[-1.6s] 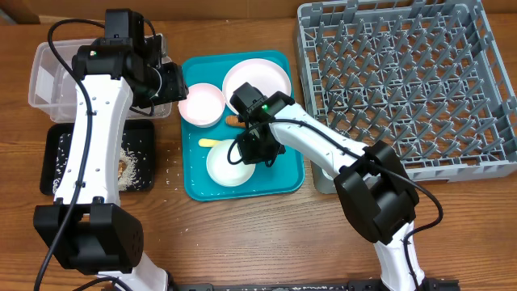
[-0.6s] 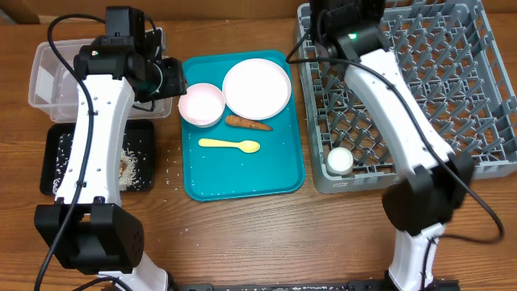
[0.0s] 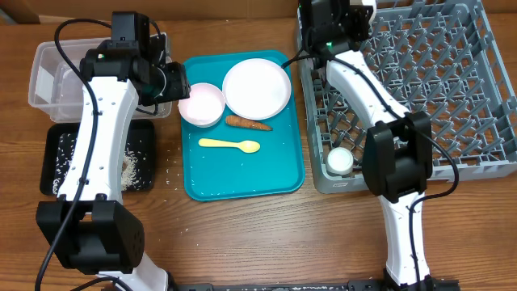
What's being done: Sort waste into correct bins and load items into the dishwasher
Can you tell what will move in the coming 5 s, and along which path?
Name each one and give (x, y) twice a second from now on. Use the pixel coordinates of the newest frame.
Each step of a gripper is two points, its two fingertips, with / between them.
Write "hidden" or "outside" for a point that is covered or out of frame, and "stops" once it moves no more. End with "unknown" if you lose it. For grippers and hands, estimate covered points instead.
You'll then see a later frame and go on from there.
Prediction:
white bowl: (360, 10) (348, 21) (335, 33) (328, 42) (324, 47) (322, 52) stops
pink bowl: (202, 105) (202, 105) (202, 105) (202, 105) (202, 105) (202, 105) (202, 105) (199, 115) (212, 111) (318, 75) (377, 59)
robot's left gripper: (169, 93)/(190, 88) (167, 93)/(189, 88) (166, 91)/(189, 86) (166, 91)/(189, 86) (164, 95)/(192, 90) (161, 94)/(188, 89) (142, 97)/(169, 88) (142, 97)/(169, 89) (141, 97)/(169, 89) (141, 95)/(168, 87) (140, 88)/(167, 80)
robot's right gripper: (371, 13)/(371, 13) (359, 23)/(359, 23) (341, 37)/(350, 34) (318, 50)/(336, 42) (303, 37)/(335, 29) (223, 82)/(245, 79) (215, 114)/(228, 112) (221, 115)/(223, 115) (233, 103)/(233, 103) (386, 37)/(386, 37) (386, 65)/(386, 65)

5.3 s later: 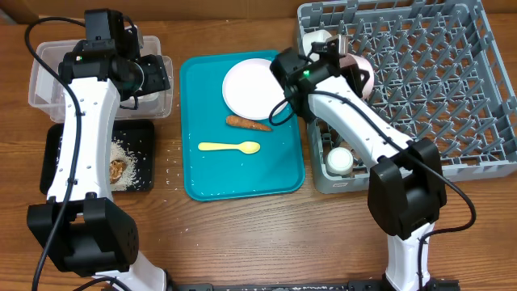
pink bowl: (356, 77) (361, 70) (351, 75) (353, 77) (352, 83) (337, 97) (332, 99) stops
pink plate: (257, 89) (257, 89) (257, 89) (257, 89) (257, 89) (257, 89) (257, 89) (255, 90) (247, 97) (238, 104) (268, 67)
small carrot: (248, 124) (248, 124) (248, 124) (248, 124) (248, 124) (248, 124) (248, 124) (249, 128) (257, 148) (264, 167) (269, 176)
yellow spoon: (229, 147) (229, 147) (229, 147) (229, 147) (229, 147) (229, 147) (229, 147) (229, 149) (226, 161) (223, 172) (221, 176)
robot's right gripper: (369, 77)/(369, 77) (373, 71)/(373, 71) (360, 73)/(360, 73) (366, 77)/(367, 77) (361, 84)/(361, 84) (329, 96)/(351, 90) (268, 77)/(306, 68) (248, 102)/(273, 103) (270, 105)/(286, 111) (272, 115)/(273, 115) (279, 82)/(280, 82)

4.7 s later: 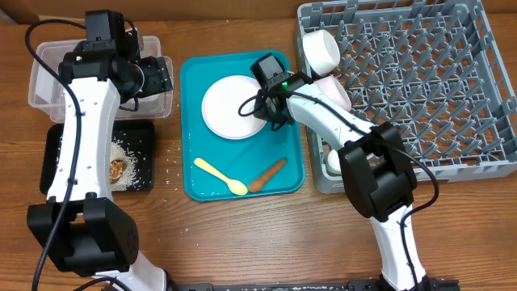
pink plate: (235, 107) (290, 41) (352, 11) (393, 33) (383, 53) hidden hidden (370, 47) stops
small carrot: (267, 175) (270, 177) (272, 178) (272, 178) (272, 178) (272, 178) (272, 178) (272, 178) (269, 174) (251, 154) (234, 134)
robot's left gripper: (139, 90)/(169, 80) (137, 91)/(170, 80) (136, 89)/(168, 79) (135, 87)/(168, 77) (135, 86)/(168, 75) (134, 86)/(168, 75) (179, 102)/(211, 107) (256, 150)/(275, 177) (257, 159)/(275, 181) (261, 165)/(276, 184) (260, 157)/(262, 159)
robot's right gripper: (271, 113)/(271, 113) (295, 33)/(295, 33) outside (423, 43)/(423, 44) (406, 49)/(413, 50) (379, 48)/(417, 49) (349, 52)/(394, 53) (361, 57)/(406, 62) (360, 59)/(404, 63) (359, 59)/(403, 64) (355, 58)/(398, 62)

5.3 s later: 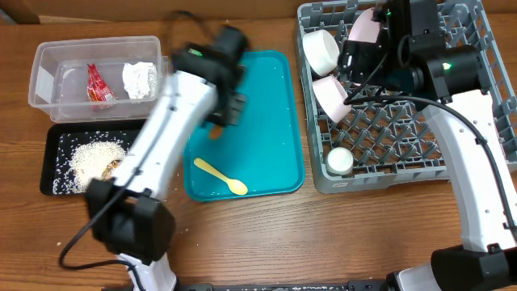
small carrot: (223, 122) (122, 154) (131, 161) (138, 160) (138, 160) (138, 160) (138, 160) (138, 160) (138, 160) hidden hidden
yellow spoon: (221, 176) (221, 176) (221, 176) (221, 176) (225, 172) (241, 137) (317, 86) (392, 95) (373, 128) (373, 130) (373, 133)
robot's left gripper: (219, 120)/(223, 121) (122, 151)/(126, 149) (118, 177)/(132, 166) (87, 155)/(123, 130) (77, 137)/(115, 112) (77, 137)/(115, 112) (77, 137)/(115, 112) (78, 135)/(115, 109) (94, 121)/(131, 99) (197, 86)/(235, 92) (228, 91)/(264, 104)
robot's right gripper: (337, 62)/(377, 66) (260, 105)/(294, 97) (233, 136)/(264, 123) (222, 160)/(248, 144) (223, 176)/(236, 165) (241, 154)/(242, 154) (328, 58)/(329, 58) (395, 101)/(395, 102) (387, 96)/(396, 111) (426, 56)/(477, 83) (433, 66)/(489, 90)

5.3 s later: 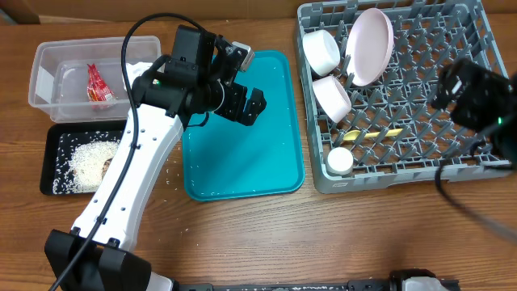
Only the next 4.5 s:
robot's left gripper: (228, 91)/(264, 105) (228, 91)/(264, 104) (228, 91)/(264, 105) (228, 91)/(264, 105) (222, 90)/(259, 105) (156, 94)/(203, 113) (154, 164)/(198, 174) (149, 169)/(193, 174) stops
robot's right gripper: (444, 74)/(501, 97) (399, 145)/(446, 151) (371, 164)/(410, 161) stops

